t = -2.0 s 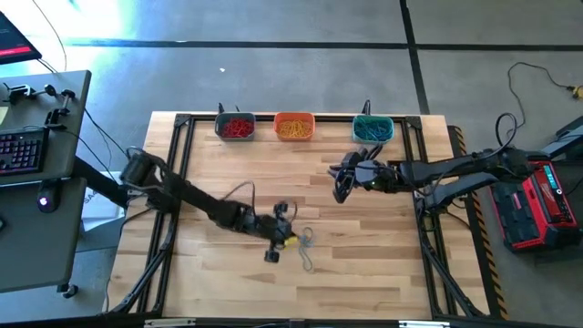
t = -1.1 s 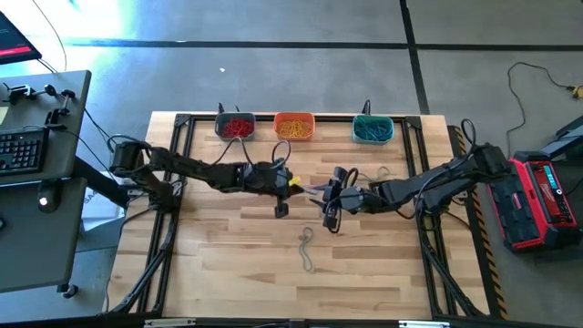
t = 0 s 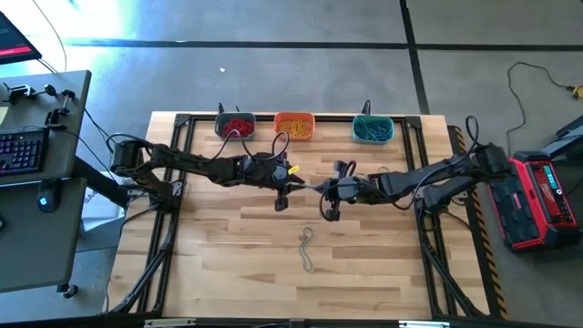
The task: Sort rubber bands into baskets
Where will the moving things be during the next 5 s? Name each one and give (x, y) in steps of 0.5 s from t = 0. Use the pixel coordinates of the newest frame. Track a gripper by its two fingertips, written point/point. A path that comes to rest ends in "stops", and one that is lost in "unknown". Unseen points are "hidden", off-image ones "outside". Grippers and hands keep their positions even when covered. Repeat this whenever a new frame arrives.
green rubber band: (311, 187) (354, 160) hidden hidden hidden hidden hidden (372, 131) stops
robot's left gripper: (304, 183)/(304, 186) (308, 173)/(310, 184) (309, 171)/(310, 183) (308, 172)/(310, 184) (308, 172)/(309, 184) (307, 174)/(309, 186) (308, 175)/(309, 187) (311, 187)/(309, 200) (307, 193)/(305, 205) stops
robot's right gripper: (314, 188)/(314, 188) (340, 156)/(340, 155) (367, 130)/(367, 130) (364, 130)/(364, 130) (363, 135)/(367, 134) (362, 122)/(371, 118) (362, 138)/(370, 132) (366, 180)/(370, 174) (371, 184)/(374, 176) (374, 183)/(374, 182) (366, 165)/(366, 165)

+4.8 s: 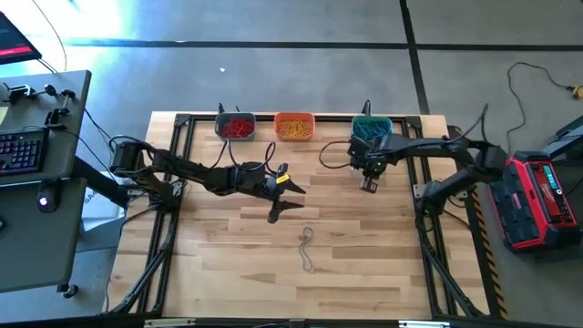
green rubber band: (369, 172) hidden hidden hidden hidden hidden hidden (371, 132) stops
robot's left gripper: (306, 193)/(304, 206) (306, 194)/(304, 206) (306, 194)/(304, 206) (306, 198)/(303, 210) (305, 204)/(301, 217) (300, 220)/(297, 230) (293, 233)/(292, 234) (291, 236)/(291, 236) (296, 241)/(296, 241) (299, 240)/(294, 245) (302, 247)/(295, 252)
robot's right gripper: (368, 174)/(368, 174) (367, 140)/(367, 140) (375, 125)/(375, 125) (373, 130)/(373, 130) (368, 132)/(373, 124) (362, 143)/(365, 138) (341, 159)/(341, 158) (329, 177)/(329, 177) (330, 193)/(330, 193) stops

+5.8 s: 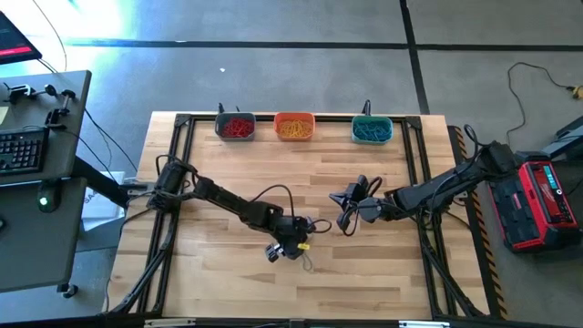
green rubber band: (306, 249) (306, 249) (307, 244) (311, 212) (323, 194) (327, 192) (328, 192) (331, 192) (349, 175) hidden hidden
robot's left gripper: (306, 248)/(299, 253) (306, 243)/(301, 248) (305, 237)/(305, 237) (310, 211)/(310, 211) (316, 191)/(316, 191) (321, 188)/(321, 188) (323, 188)/(323, 188) (325, 185)/(325, 191) (324, 176)/(323, 186) stops
robot's right gripper: (330, 196)/(330, 196) (329, 197)/(329, 197) (329, 200)/(329, 200) (328, 207)/(330, 201) (327, 202)/(330, 193) (325, 197)/(328, 187) (325, 189)/(325, 188) (329, 185)/(329, 185) (346, 167)/(346, 167) (369, 133)/(369, 133) (374, 124)/(374, 124)

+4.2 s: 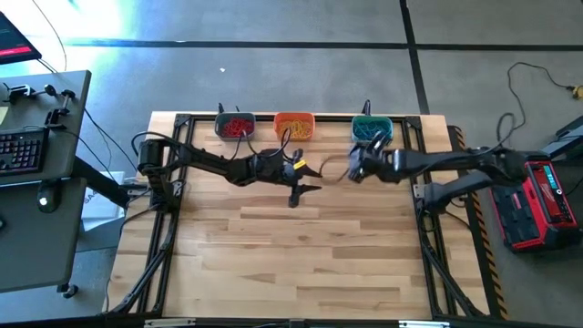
green rubber band: (359, 165) hidden hidden (370, 135) hidden (372, 132) stops
robot's left gripper: (322, 176)/(322, 186) (321, 177)/(320, 187) (322, 177)/(322, 187) (324, 172)/(323, 182) (314, 167)/(315, 177) (295, 166)/(296, 173) (276, 167)/(276, 173) (265, 170)/(265, 175) (260, 171)/(260, 176) (253, 176)/(253, 180) (238, 178)/(238, 180)
robot's right gripper: (357, 150)/(357, 150) (372, 125)/(372, 125) (375, 125)/(375, 125) (374, 125)/(380, 120) (354, 132)/(355, 131) (331, 156)/(331, 156) (327, 177)/(327, 177) (333, 172)/(333, 172) (343, 178)/(343, 178) (360, 179)/(360, 179) (368, 178)/(368, 178)

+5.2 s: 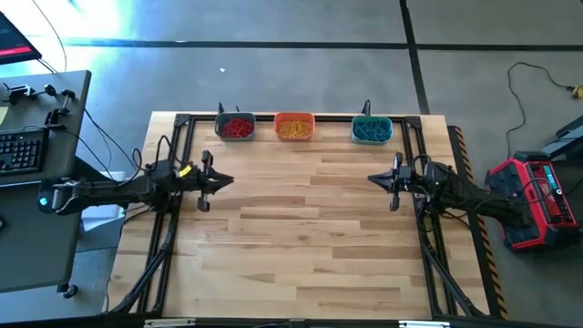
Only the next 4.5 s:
robot's left gripper: (235, 179)/(235, 180) (227, 179)/(227, 181) (227, 174)/(227, 175) (227, 165)/(227, 167) (226, 160)/(227, 161) (228, 163)/(229, 164) stops

